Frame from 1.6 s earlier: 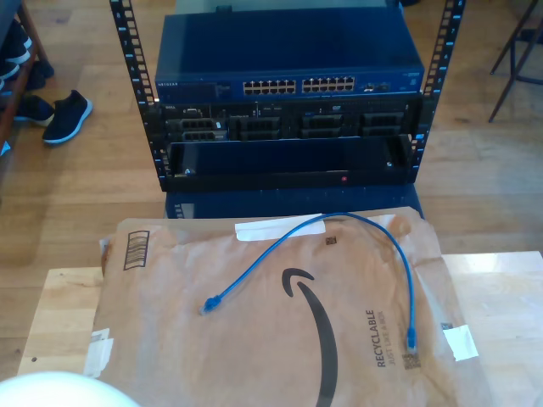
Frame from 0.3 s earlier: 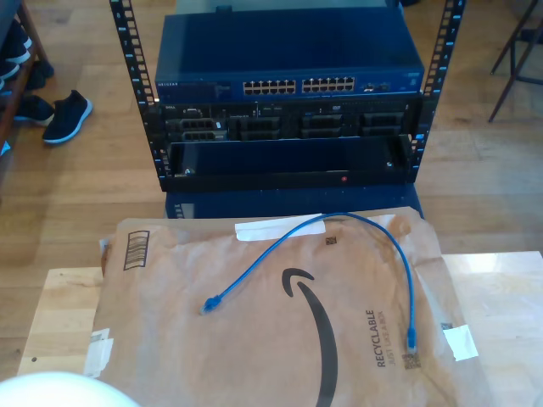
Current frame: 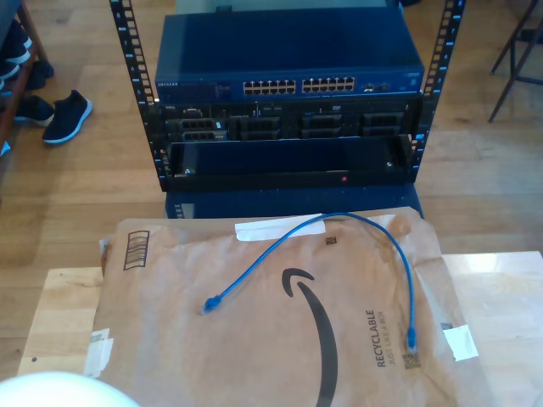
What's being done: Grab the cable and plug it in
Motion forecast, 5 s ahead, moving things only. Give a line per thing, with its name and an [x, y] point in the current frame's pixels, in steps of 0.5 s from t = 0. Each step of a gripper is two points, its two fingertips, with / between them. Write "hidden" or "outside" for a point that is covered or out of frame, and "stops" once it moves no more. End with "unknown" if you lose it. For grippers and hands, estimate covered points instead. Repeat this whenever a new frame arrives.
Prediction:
blue ethernet cable: [329, 258] [329, 258] [329, 258] [329, 258] [329, 258] [330, 258] [330, 259] [339, 265] [359, 278] [334, 264] [328, 244]
robot's left gripper: outside outside outside outside [38, 399]/[49, 343] [72, 362]/[81, 313] [94, 349]/[102, 302] [91, 341]/[100, 294] [150, 262]/[154, 221] [180, 177]/[183, 131] [185, 155]/[198, 112]
robot's right gripper: outside outside outside outside [352, 280]/[385, 325] [246, 262]/[272, 300] [243, 267]/[264, 298] [247, 275]/[249, 278] [287, 242]/[287, 246] [277, 193]/[277, 197] [278, 173]/[278, 178]

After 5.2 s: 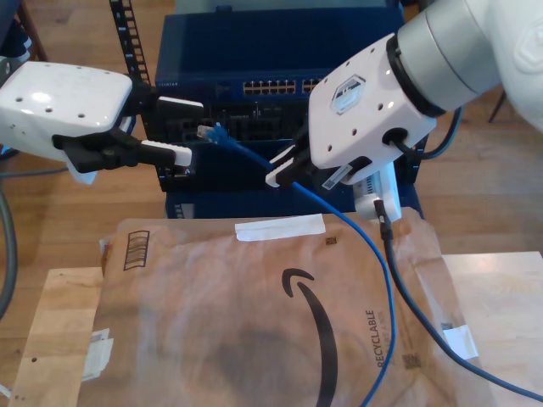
robot's left gripper: [181, 152]/[193, 115] [184, 154]/[196, 128] [188, 151]/[196, 131] [189, 148]/[195, 131] [190, 146]/[195, 132] [192, 144]/[195, 134] [176, 138]/[178, 131] [176, 142]/[179, 131] [180, 144]/[183, 132] [192, 148]/[196, 136] [194, 151]/[197, 141]

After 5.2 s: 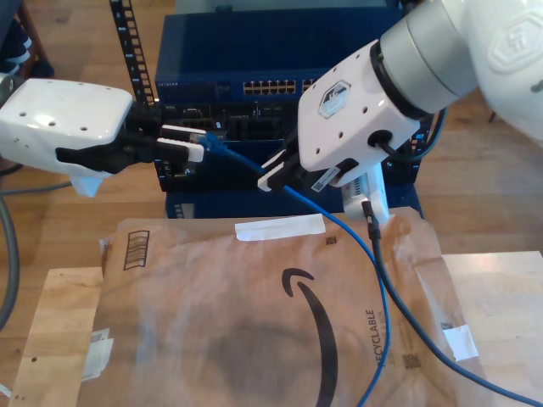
blue ethernet cable: [322, 244] [317, 244] [306, 244] [295, 244] [290, 240] [290, 242] [289, 248] [284, 251] [284, 251] [286, 252] [290, 251]
robot's left gripper: [195, 150]/[197, 142] [196, 149]/[198, 142] [195, 150]/[196, 145] [163, 142]/[166, 140] [151, 139]/[156, 138] [147, 144]/[153, 144] [138, 149]/[145, 148] [131, 151]/[138, 150] [131, 151]/[139, 150] [132, 150]/[140, 149] [137, 152]/[145, 151]
robot's right gripper: [270, 177]/[270, 182] [270, 177]/[270, 182] [266, 148]/[268, 204] [256, 68]/[256, 147] [193, 99]/[201, 177] [178, 110]/[184, 174] [161, 115]/[168, 181] [172, 107]/[176, 168] [169, 121]/[172, 168] [164, 128]/[167, 170] [165, 129]/[167, 162]

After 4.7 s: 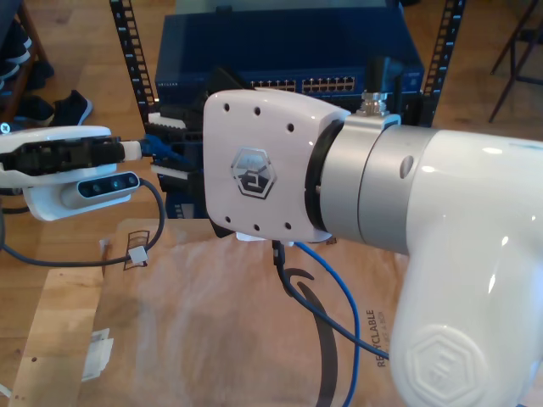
blue ethernet cable: [287, 252] [292, 251] [297, 250] [301, 250] [325, 246] [388, 251] [441, 272] [471, 284] [474, 286] [474, 287] [463, 288]
robot's left gripper: [138, 152]/[146, 151] [138, 152]/[145, 151] [137, 151]/[145, 151] [137, 153]/[145, 153] [62, 134]/[113, 129] outside outside outside outside outside outside
robot's right gripper: [166, 124]/[168, 162] [165, 130]/[167, 161] [163, 136]/[164, 157] [162, 142]/[163, 154] [166, 143]/[167, 155] [317, 109]/[316, 118] [400, 125]/[399, 132] [461, 164]/[460, 170] [452, 185]/[453, 191] [452, 186]/[452, 192] [435, 184]/[435, 190]

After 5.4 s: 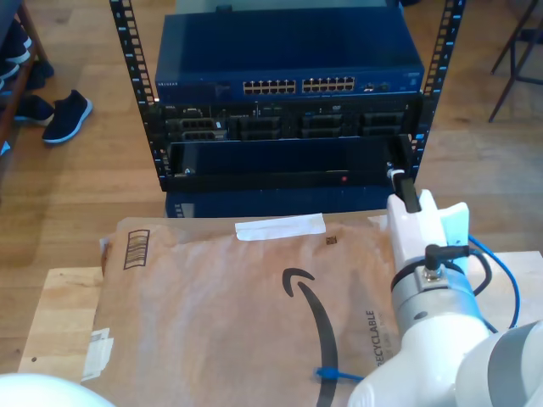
blue ethernet cable: [441, 288] [432, 296] [441, 304] [435, 300] [420, 292] [408, 289] [399, 280] [383, 261] [377, 243] [376, 224] [377, 214]
robot's right gripper: [400, 183]/[400, 189] [385, 208]/[387, 214] [394, 218]/[396, 223] [403, 209]/[405, 215] [387, 187]/[388, 193] [363, 174]/[364, 180] [365, 159]/[365, 165] [359, 125]/[359, 131] [353, 115]/[352, 120] [355, 102]/[354, 107] [361, 92]/[360, 97]

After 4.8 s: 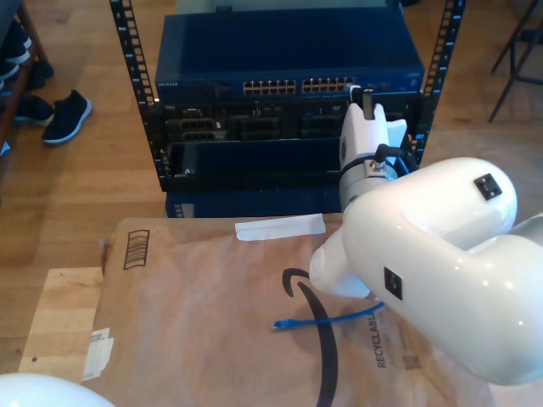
blue ethernet cable: [377, 217] [378, 209] [378, 205] [378, 205] [377, 205] [378, 201] [376, 203] [374, 205] [375, 202] [370, 203] [369, 203]

